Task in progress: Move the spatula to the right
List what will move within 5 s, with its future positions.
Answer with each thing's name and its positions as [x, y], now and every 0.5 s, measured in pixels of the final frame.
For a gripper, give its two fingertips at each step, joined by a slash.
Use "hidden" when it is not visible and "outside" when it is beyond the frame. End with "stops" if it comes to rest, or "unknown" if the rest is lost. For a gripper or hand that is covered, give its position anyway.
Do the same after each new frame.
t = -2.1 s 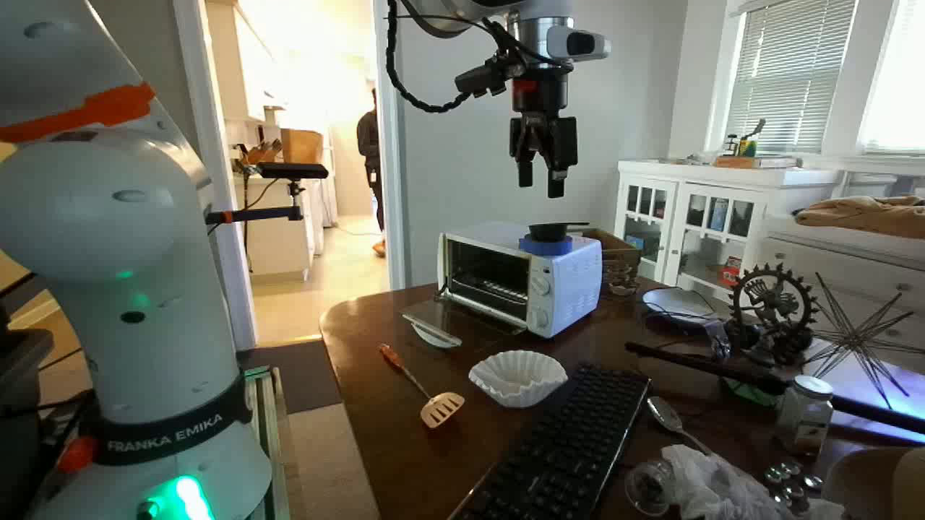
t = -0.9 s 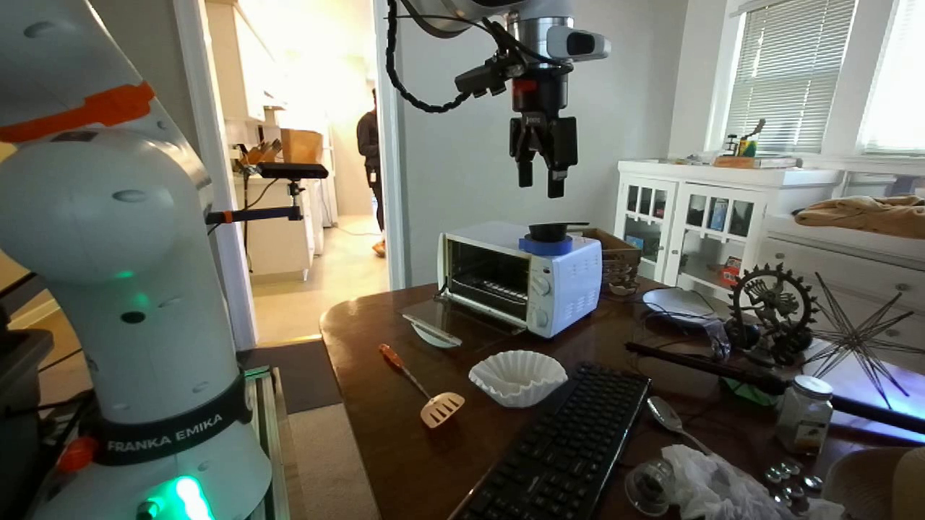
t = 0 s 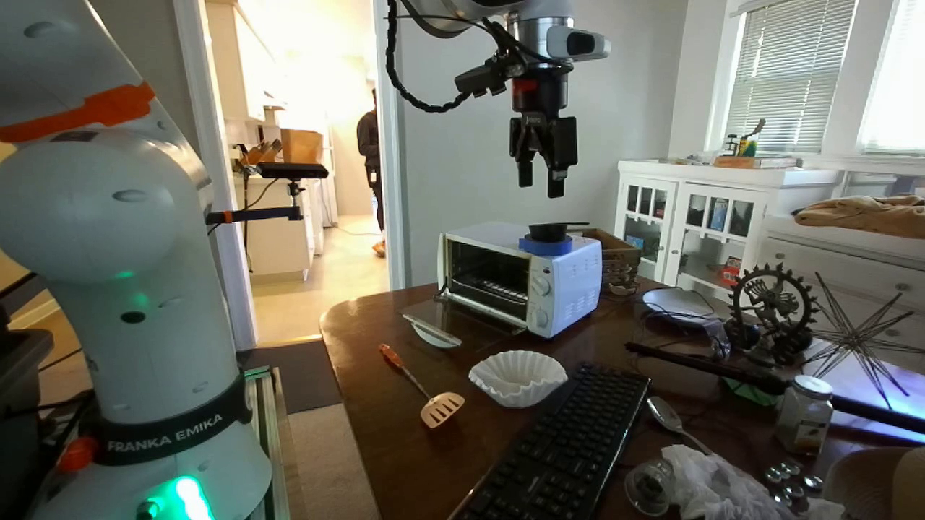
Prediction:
gripper: [557, 197]/[528, 188] [546, 203]/[523, 192] [482, 217]/[485, 204] [440, 255]/[462, 237] [430, 272]/[456, 251] [421, 279]/[451, 260] [387, 307]/[420, 291] [375, 338]/[411, 325] [362, 352]/[401, 340] [356, 353]/[390, 342] [364, 355]/[397, 341]

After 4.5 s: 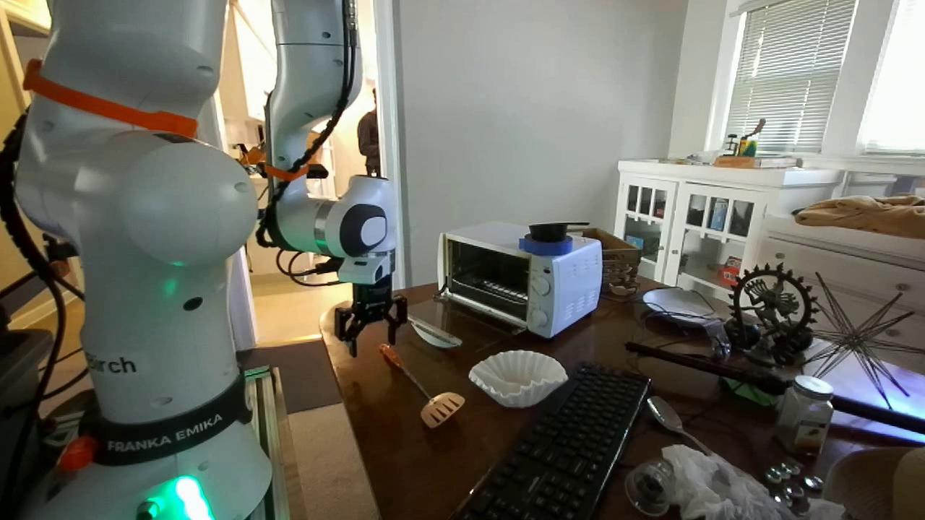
slotted spatula with orange handle: [425, 390] [425, 390] [426, 390] [426, 390] [420, 385] [397, 376] [387, 360] [404, 334] [410, 296] [434, 307] [458, 319]
gripper: [355, 353]/[390, 342] [363, 355]/[397, 341] [368, 361]/[399, 347] [378, 363]/[392, 356] [378, 361]/[386, 358] [352, 345]/[360, 341] [336, 330]/[344, 328] [354, 310]/[361, 308] [357, 275]/[363, 272] [351, 255]/[354, 250] [385, 284]/[382, 279]

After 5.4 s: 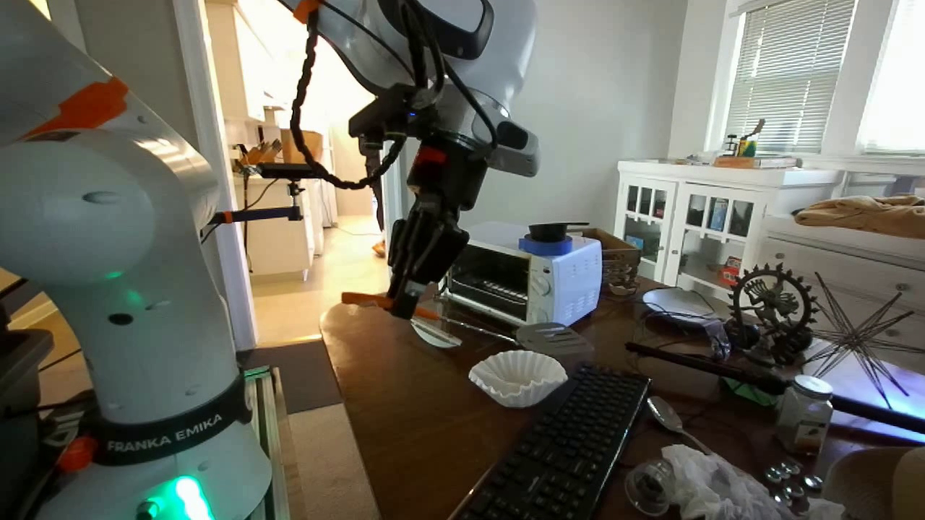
slotted spatula with orange handle: [477, 328] [476, 352] [503, 352] [513, 376] [507, 406] [529, 399] [554, 377] [552, 394] [532, 412] [530, 418] [528, 425]
gripper: [401, 318]/[395, 313] [395, 339]/[389, 335] [424, 341]/[418, 337] [433, 366]/[429, 362] [435, 397]/[431, 391] [451, 397]/[448, 391] [482, 388]/[479, 383] [478, 406]/[476, 401] [463, 421]/[461, 416] [459, 432]/[458, 427] [454, 442]/[455, 434]

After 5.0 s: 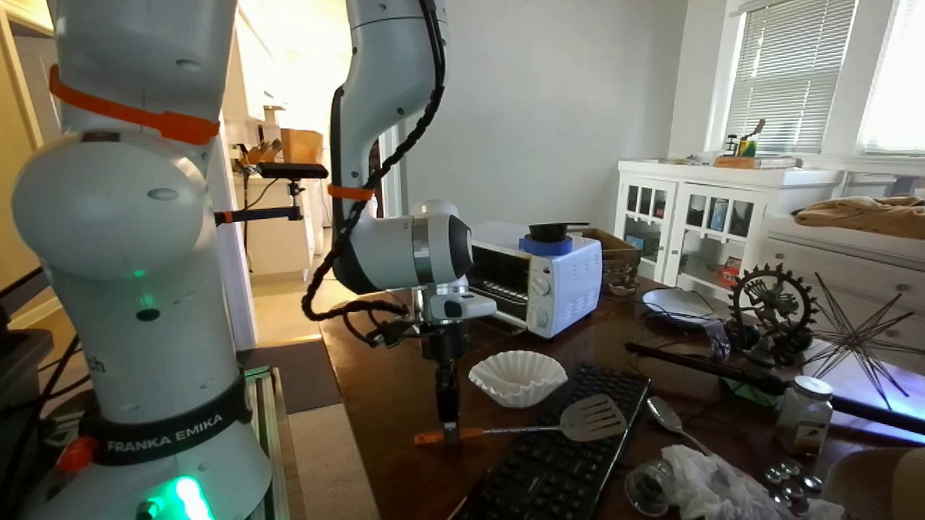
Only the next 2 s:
gripper: [454, 442]/[455, 434] [469, 433]/[465, 412] [478, 416]/[464, 387] [474, 394]/[458, 363] [509, 337]/[487, 314]

